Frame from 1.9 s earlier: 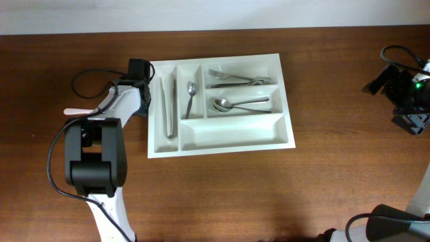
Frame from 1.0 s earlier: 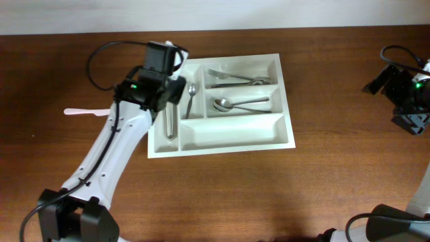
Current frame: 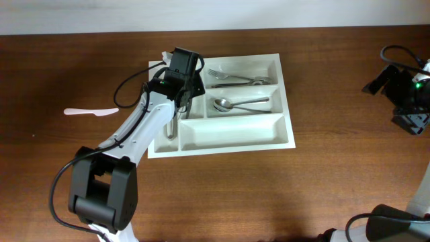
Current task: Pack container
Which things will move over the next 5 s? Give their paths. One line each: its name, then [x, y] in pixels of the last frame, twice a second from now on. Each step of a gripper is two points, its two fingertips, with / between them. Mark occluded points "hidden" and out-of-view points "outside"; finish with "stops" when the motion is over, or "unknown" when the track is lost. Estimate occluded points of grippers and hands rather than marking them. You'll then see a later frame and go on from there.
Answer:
robot's left gripper: [190, 83]/[190, 83] [193, 79]/[193, 79] [186, 68]/[202, 64] [98, 59]/[130, 60] [70, 97]/[97, 98] [87, 93]/[99, 109] [83, 96]/[90, 113] [86, 103]/[93, 119] [88, 108]/[94, 122] [89, 106]/[94, 120] [93, 113]/[98, 126]

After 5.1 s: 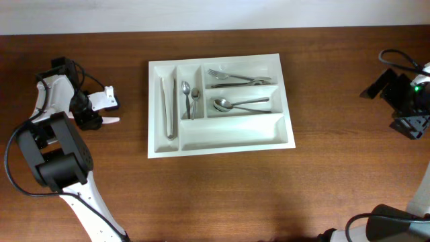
pale plastic knife: [93, 118] [93, 121] [92, 119] [98, 116] [105, 115] [105, 112] [131, 104] [177, 99] [231, 124] [227, 131] [226, 134]
robot's left gripper: [94, 115]/[99, 128] [94, 117]/[99, 127] [92, 113]/[94, 121] [98, 115]/[101, 118] [109, 115]/[109, 115] [110, 117]/[112, 117] [111, 94]/[112, 94] [185, 92]/[186, 93] [233, 123]/[233, 124] [225, 117]/[228, 141] [173, 65]/[195, 95]
robot's right gripper: [363, 95]/[391, 123] [362, 95]/[390, 123] [362, 95]/[389, 123] [363, 93]/[390, 122] [363, 93]/[389, 122] [362, 95]/[389, 123] [362, 95]/[389, 123] [362, 95]/[389, 123] [362, 95]/[389, 123] [362, 95]/[389, 123] [357, 87]/[386, 111]

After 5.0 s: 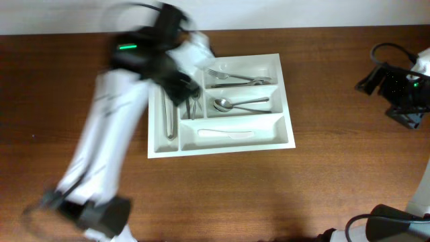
robot's left gripper: [173, 65]/[195, 95] outside/[47, 74] outside/[45, 76] outside/[45, 76] outside/[45, 77] outside/[45, 76] outside/[45, 76] outside/[45, 76] outside/[45, 76] outside/[46, 76] [38, 77]/[92, 73]
robot's right gripper: [357, 87]/[386, 111] [327, 69]/[371, 61] [352, 95]/[410, 77] [349, 91]/[406, 74] [346, 89]/[401, 73] [335, 134]/[387, 122] [296, 162]/[331, 153] [294, 165]/[328, 157] [292, 172]/[325, 164] stops

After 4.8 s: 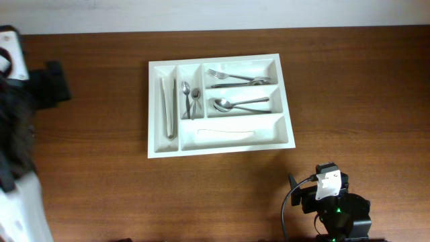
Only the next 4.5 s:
robot's left gripper: [8, 74]/[60, 65] [86, 127]/[130, 128] [104, 149]/[142, 150] [108, 154]/[145, 154] stops

